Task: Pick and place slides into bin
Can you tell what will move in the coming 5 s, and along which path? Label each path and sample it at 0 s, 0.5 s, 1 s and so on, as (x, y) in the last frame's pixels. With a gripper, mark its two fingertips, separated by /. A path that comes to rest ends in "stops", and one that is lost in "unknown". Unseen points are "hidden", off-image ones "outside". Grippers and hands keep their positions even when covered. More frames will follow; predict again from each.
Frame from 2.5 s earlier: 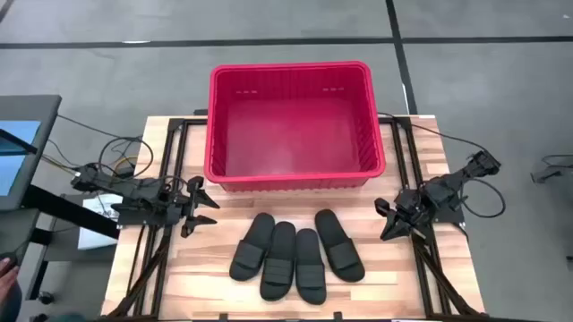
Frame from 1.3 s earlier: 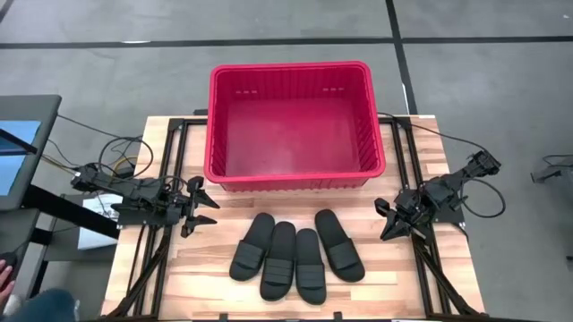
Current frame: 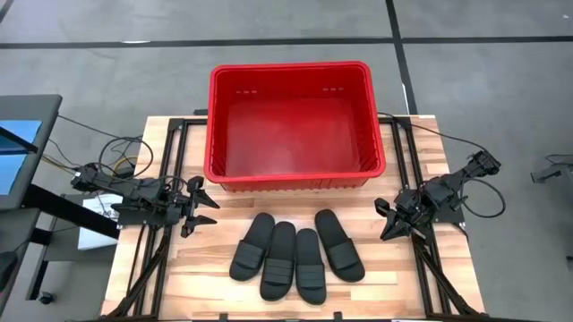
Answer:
robot's left gripper: (220, 210)/(217, 223) (220, 210)/(217, 223) (220, 210)/(217, 223) (220, 211)/(215, 225) (216, 211)/(210, 226) (210, 203)/(203, 218) (225, 216)/(217, 230) (239, 234)/(232, 248) (239, 240)/(234, 254) (244, 266)/(239, 280) (240, 266)/(236, 280)

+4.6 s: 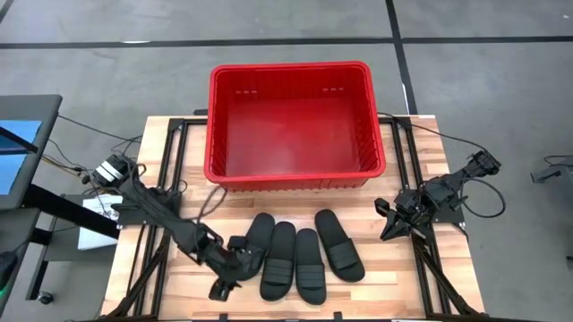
black slide sandal: (252, 247) (252, 247) (253, 247) (252, 247) (252, 247) (252, 247) (251, 255) (248, 265) (250, 268) (266, 255) (266, 197)
robot's left gripper: (246, 272)/(241, 286) (241, 266)/(236, 280) (243, 268)/(239, 281) (244, 269)/(241, 283) (247, 266)/(245, 280) (246, 275)/(246, 276) (244, 283)/(244, 283) (241, 295)/(241, 295) (237, 301)/(237, 301) (251, 302)/(251, 302) (253, 238)/(253, 238)

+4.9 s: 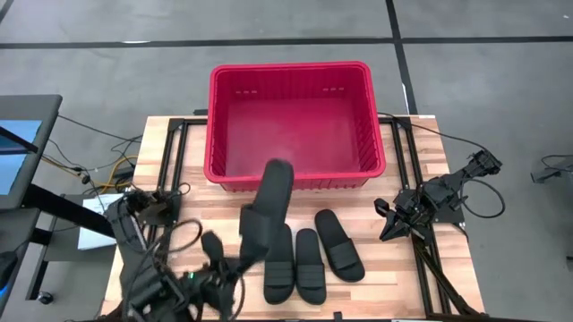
black slide sandal: (266, 211) (265, 142) (269, 123) (271, 123) (272, 124) (273, 125) (274, 128) stops
robot's left gripper: (254, 255)/(254, 255) (259, 182)/(259, 182) (264, 153)/(264, 153) (265, 150)/(265, 150) (273, 148)/(273, 148) (269, 137)/(269, 137) (272, 143)/(272, 143) (274, 149)/(274, 149) (272, 150)/(272, 154) (267, 149)/(268, 159) (266, 139)/(267, 151)

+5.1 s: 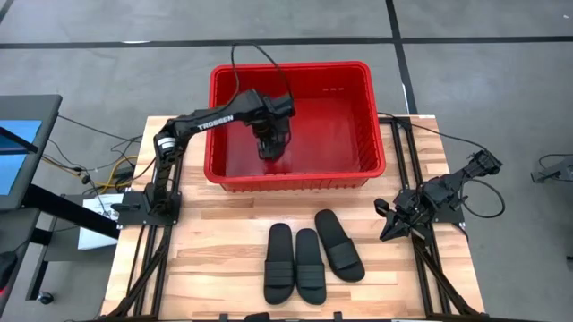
robot's left gripper: (265, 135)/(267, 146) (259, 121)/(262, 134) (258, 149)/(258, 164) (250, 172)/(247, 189) (234, 188)/(232, 203) (239, 210)/(236, 225) (239, 207)/(237, 223) (239, 206)/(238, 222) (239, 199)/(239, 214) stops
robot's right gripper: (381, 240)/(380, 239) (381, 240)/(380, 239) (381, 240)/(380, 239) (381, 240)/(380, 239) (381, 240)/(380, 239) (381, 240)/(380, 239) (381, 240)/(380, 239) (383, 237)/(382, 236) (393, 233)/(392, 232) (392, 231)/(391, 229) (392, 229)/(391, 228)

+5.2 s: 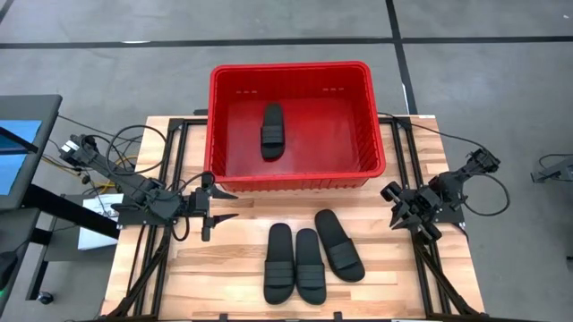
robot's right gripper: (392, 229)/(391, 227) (373, 218)/(372, 216) (346, 239)/(345, 238) (330, 252)/(329, 249) (329, 269)/(323, 258) (325, 267)/(319, 254) (321, 272)/(316, 261) (323, 273)/(317, 262) (321, 272)/(316, 262) (318, 273)/(315, 263) (318, 282)/(315, 275)

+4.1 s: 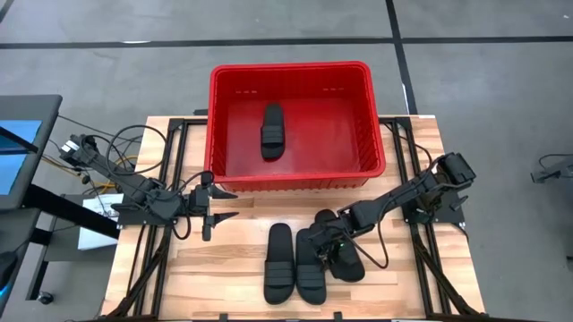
black slide sandal: (310, 267) (311, 266) (313, 264) (310, 265) (302, 269) (304, 271) (301, 251) (297, 216) (297, 214) stops
robot's left gripper: (239, 198)/(239, 212) (239, 198)/(239, 213) (239, 199)/(239, 213) (239, 203)/(239, 218) (245, 220)/(242, 235) (269, 227)/(267, 243) (265, 248)/(264, 262) (264, 252)/(263, 261) (275, 248)/(273, 257) (291, 244)/(289, 252) (294, 241)/(294, 242)
robot's right gripper: (320, 271)/(315, 261) (319, 275)/(316, 265) (317, 280)/(315, 276) (314, 279)/(314, 279) (308, 285)/(308, 285) (310, 295)/(310, 295) (303, 267)/(303, 267) (301, 231)/(301, 231) (302, 227)/(302, 227) stops

